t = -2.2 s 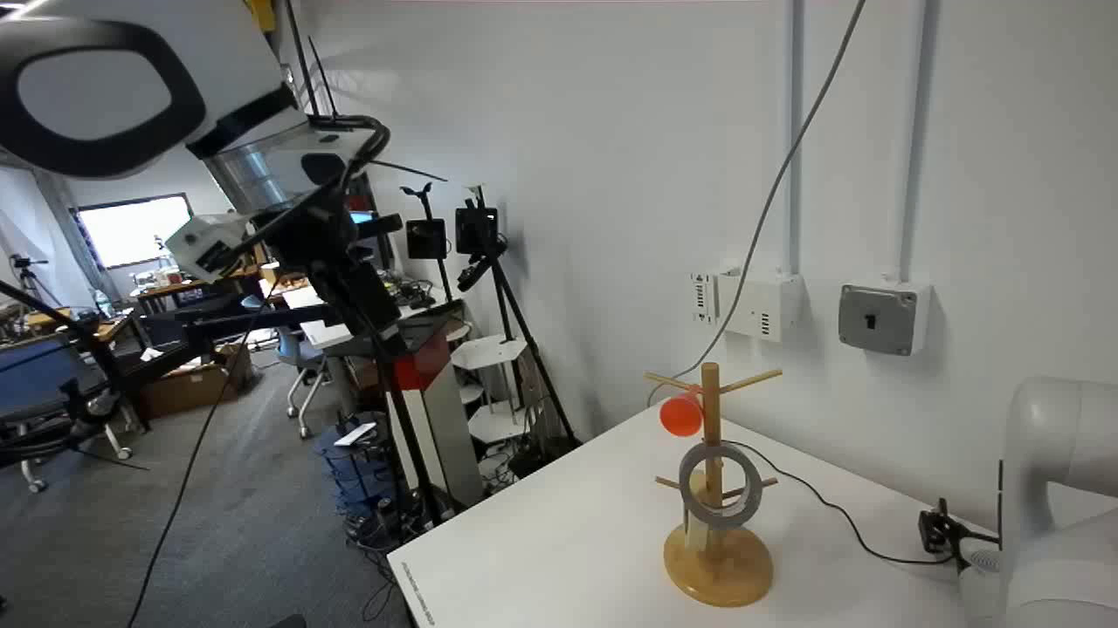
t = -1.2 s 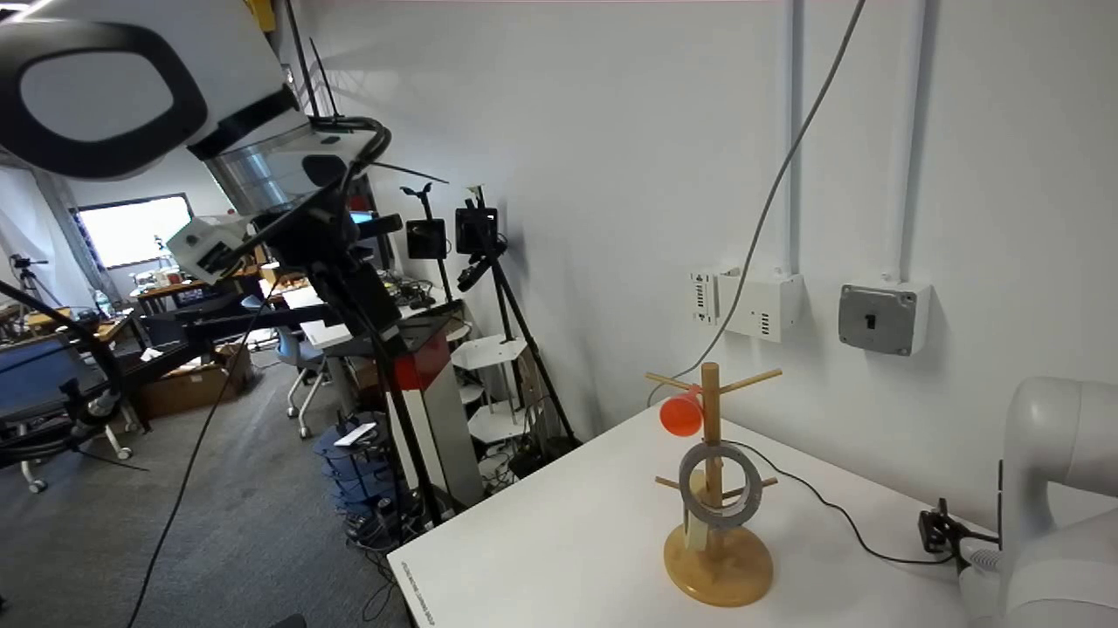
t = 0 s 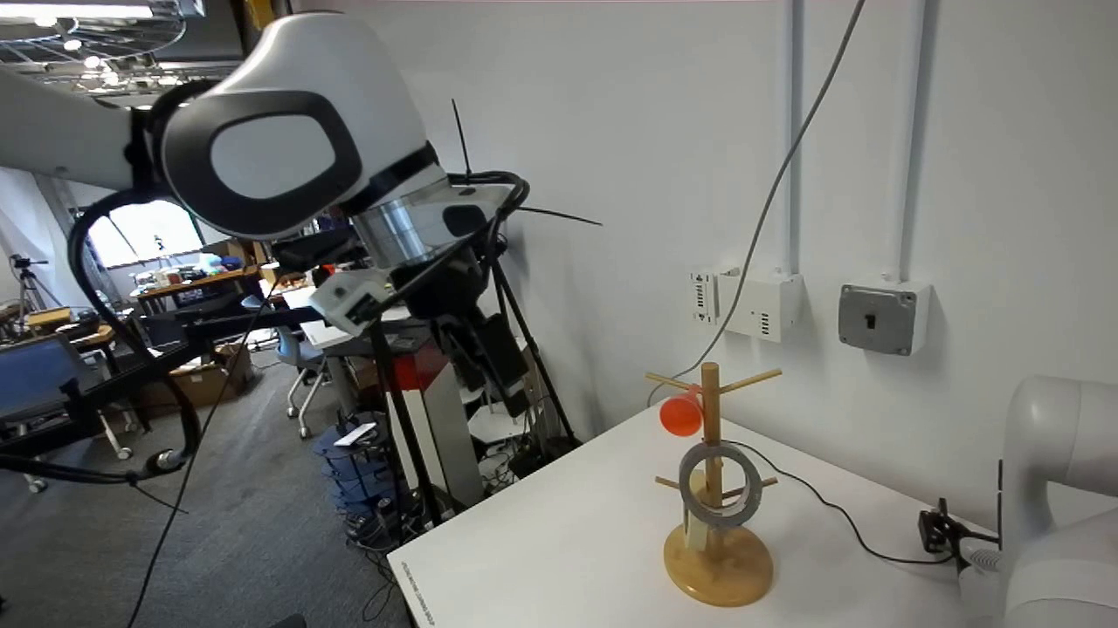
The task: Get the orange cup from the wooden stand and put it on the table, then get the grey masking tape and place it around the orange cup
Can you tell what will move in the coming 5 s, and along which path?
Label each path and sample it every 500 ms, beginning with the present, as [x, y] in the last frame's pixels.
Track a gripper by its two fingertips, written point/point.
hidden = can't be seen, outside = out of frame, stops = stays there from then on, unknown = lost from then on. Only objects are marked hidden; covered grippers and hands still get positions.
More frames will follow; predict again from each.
gripper: [522, 409]/[482, 388] [551, 406]/[509, 386] [566, 423]/[522, 401] [604, 449]/[557, 427] [646, 434]/[597, 416] [655, 427]/[608, 408] [666, 417]/[618, 399] [679, 428]/[635, 411] [680, 423]/[639, 406] [679, 420]/[651, 408] [667, 417]/[665, 416]

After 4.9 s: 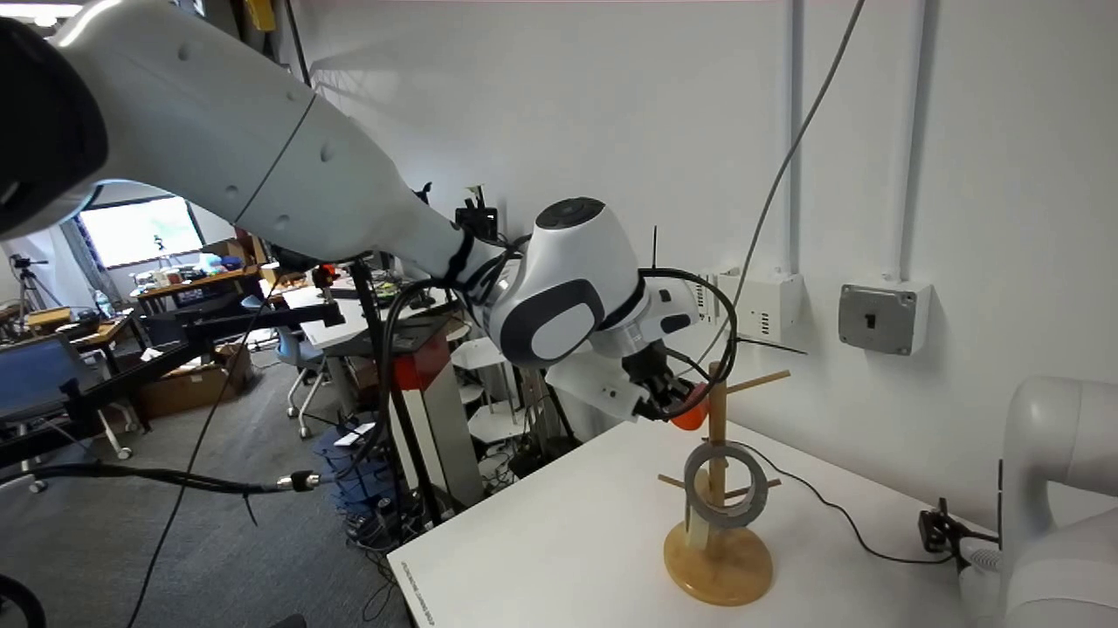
orange cup: [688, 408] [683, 402] [659, 391] [642, 383] [628, 364] [609, 352] [576, 375] [568, 473] [582, 570] hidden hidden
gripper: [669, 418]/[663, 416] [663, 413]/[661, 412] [638, 402]/[636, 401] [623, 393]/[622, 393] [610, 377]/[608, 377] [595, 361]/[594, 361] [556, 382]/[554, 381] [544, 475]/[542, 473] [555, 576]/[554, 574] outside outside

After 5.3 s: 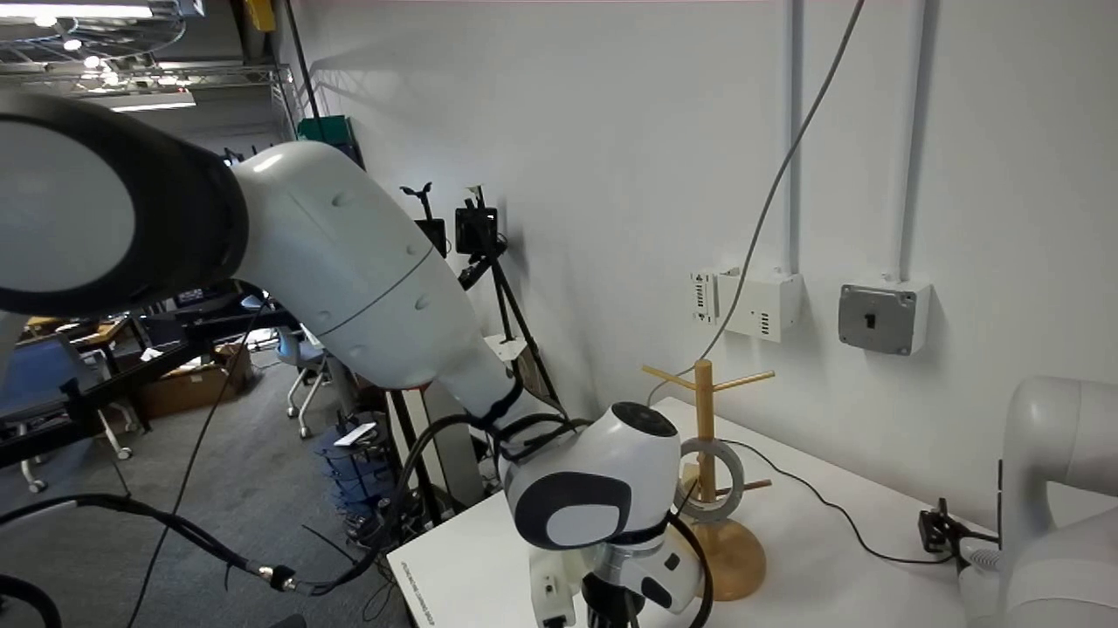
gripper: outside outside outside outside/[613, 598] [646, 585]/[610, 544] [632, 536]/[590, 503] [614, 483]/[567, 460] [613, 490]/[566, 466] [636, 491]/[587, 469] [664, 495]/[613, 473] [679, 497]/[629, 475]

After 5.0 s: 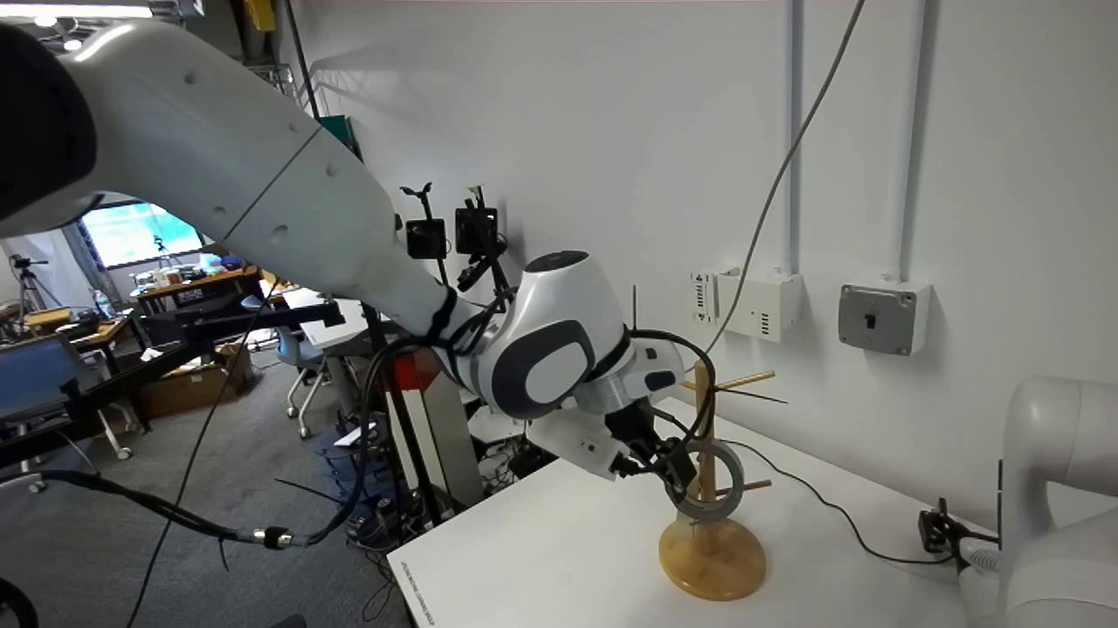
grey tape roll: [704, 480] [704, 480] [701, 479] [699, 477] [701, 476] [699, 475] [684, 463] [679, 454] [678, 447] [659, 471] [634, 506]
gripper: [679, 497]/[629, 475] [677, 493]/[627, 472] [680, 486]/[638, 469] [673, 480]/[658, 475] [676, 476]/[665, 472] [676, 475]/[665, 471] [661, 462]/[650, 458] [652, 449]/[642, 446] [654, 446]/[643, 443] [644, 452]/[633, 449] [609, 482]/[599, 478]

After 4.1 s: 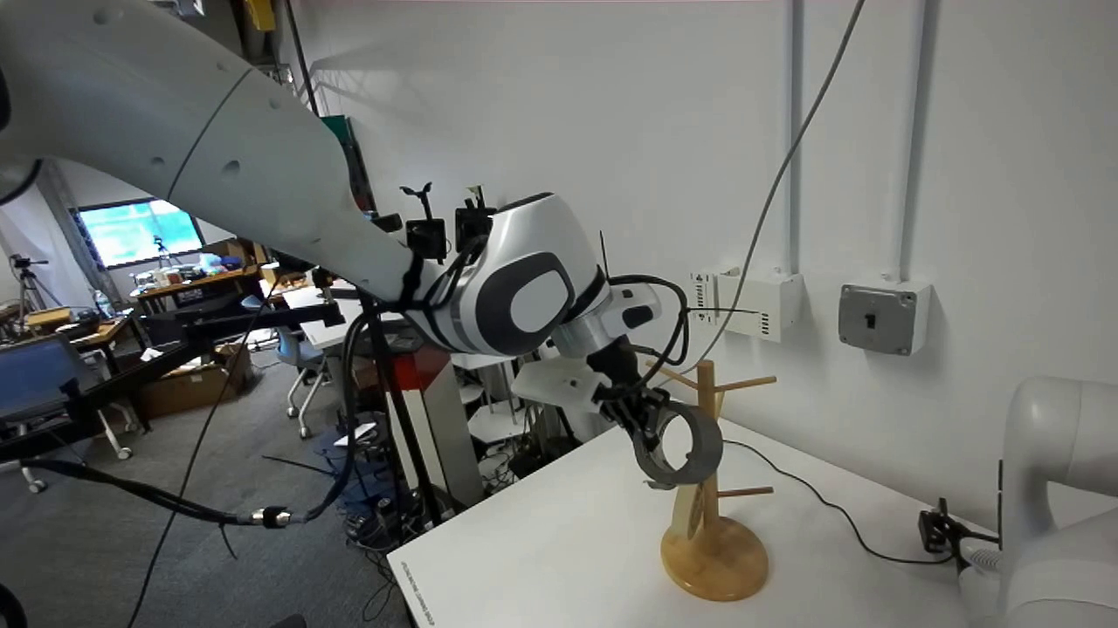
grey tape roll: [678, 445] [653, 480] [628, 515] [604, 551] [604, 598] [631, 623] [646, 626] stops
gripper: [654, 446]/[643, 443] [636, 458]/[625, 455] [599, 496]/[589, 491] [581, 542]/[571, 536] [582, 590]/[573, 582] outside/[599, 619] outside stops

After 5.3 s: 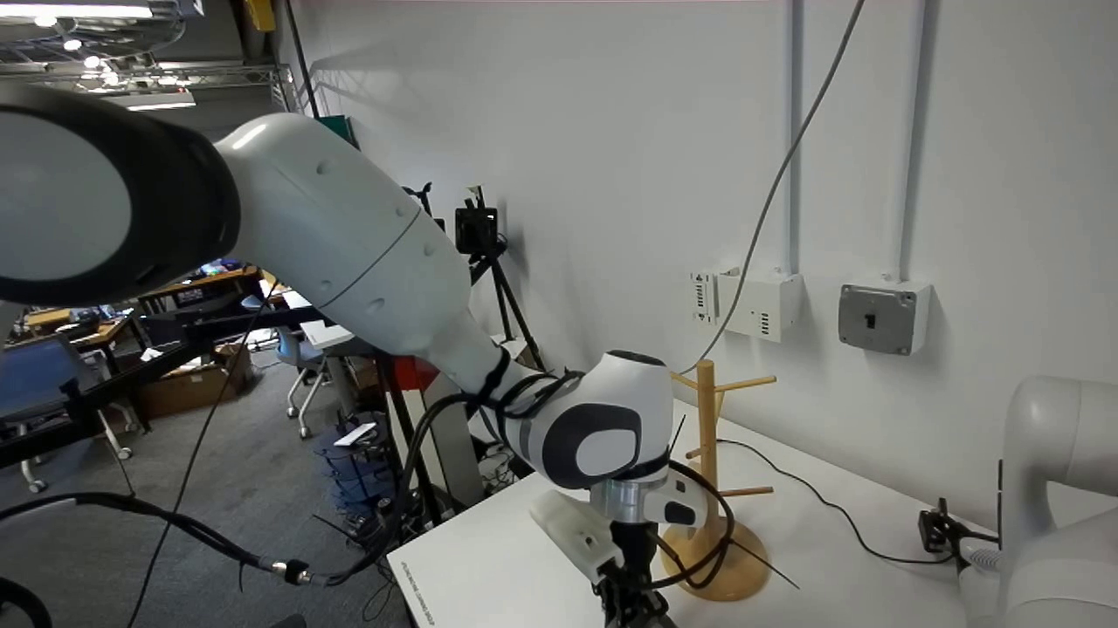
gripper: outside outside outside outside outside outside/[618, 608] [669, 618]/[623, 577] [674, 607]/[627, 567] outside/[636, 586] outside/[655, 602] [703, 614]/[652, 565]

